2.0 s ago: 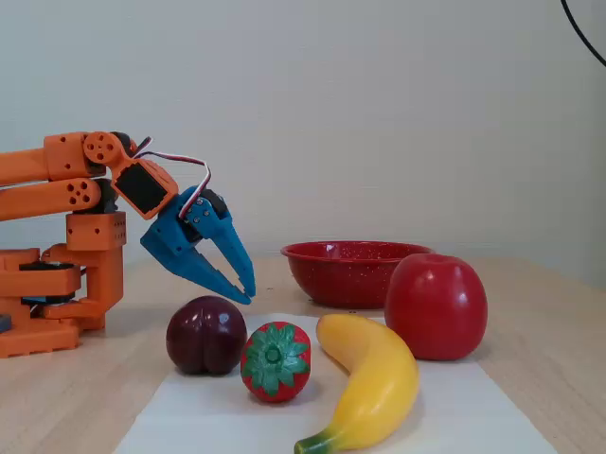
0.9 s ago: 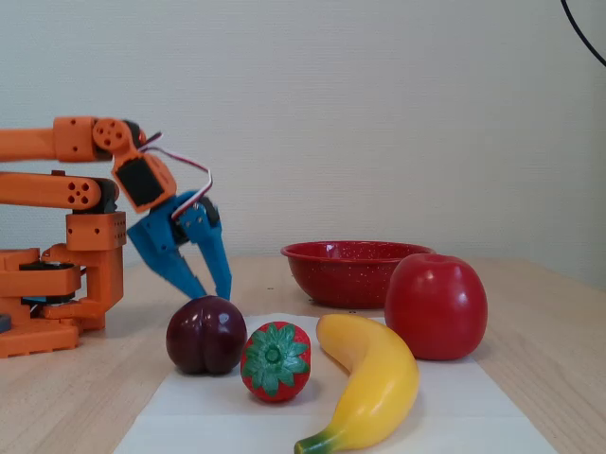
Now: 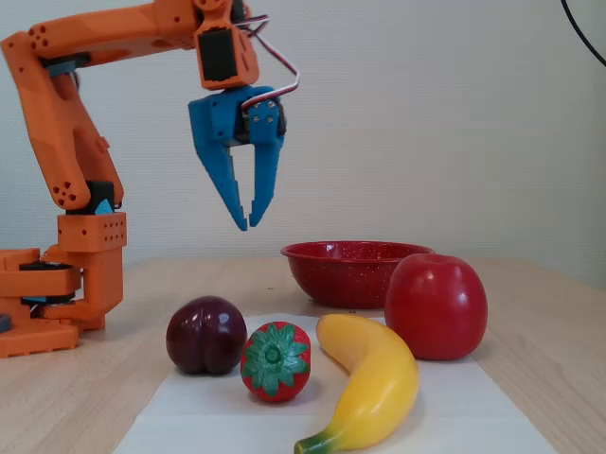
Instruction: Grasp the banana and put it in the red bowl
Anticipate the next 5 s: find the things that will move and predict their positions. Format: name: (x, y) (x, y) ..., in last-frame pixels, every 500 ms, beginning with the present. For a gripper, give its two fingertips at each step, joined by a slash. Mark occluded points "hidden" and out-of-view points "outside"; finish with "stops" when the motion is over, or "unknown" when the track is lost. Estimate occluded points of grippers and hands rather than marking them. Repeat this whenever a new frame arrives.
yellow banana: (369, 380) (369, 380) (369, 380) (369, 380) (369, 380) (369, 380) (350, 383) (334, 373) (319, 315) (301, 244) (291, 174)
red strawberry with green leaves: (276, 361) (276, 361) (276, 361) (276, 361) (267, 364) (260, 369) stops
blue gripper: (244, 230)/(253, 225) (273, 232)/(282, 227) (304, 270)/(363, 272) (291, 321)/(459, 277) (301, 353)/(475, 301) (310, 378)/(484, 327) (322, 384)/(405, 387) (314, 372)/(389, 381) (305, 312)/(382, 323) (287, 245)/(361, 254) (275, 180)/(340, 184)

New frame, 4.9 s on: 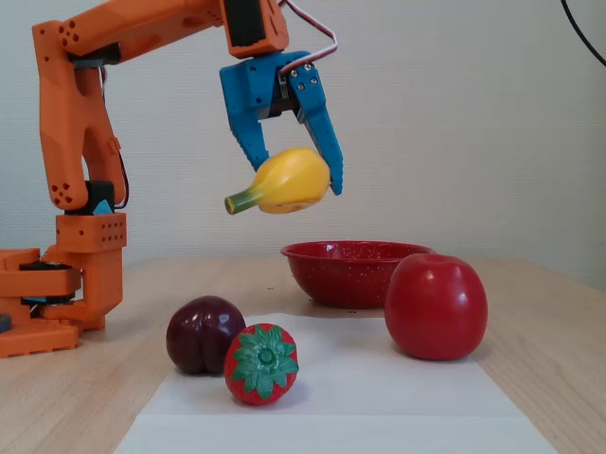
yellow banana: (287, 182) (309, 142) (296, 173) (315, 218) (344, 241) (353, 244) (348, 243) (346, 243) (344, 243) (351, 245) (354, 245)
blue gripper: (269, 186)/(338, 194) (300, 154)/(348, 145) (294, 189)/(334, 168) (308, 228)/(352, 210) (323, 215)/(359, 203) (323, 174)/(341, 166) (309, 164)/(315, 157) (288, 195)/(293, 186) (268, 225)/(272, 216) (306, 225)/(307, 215) (255, 299)/(259, 290)

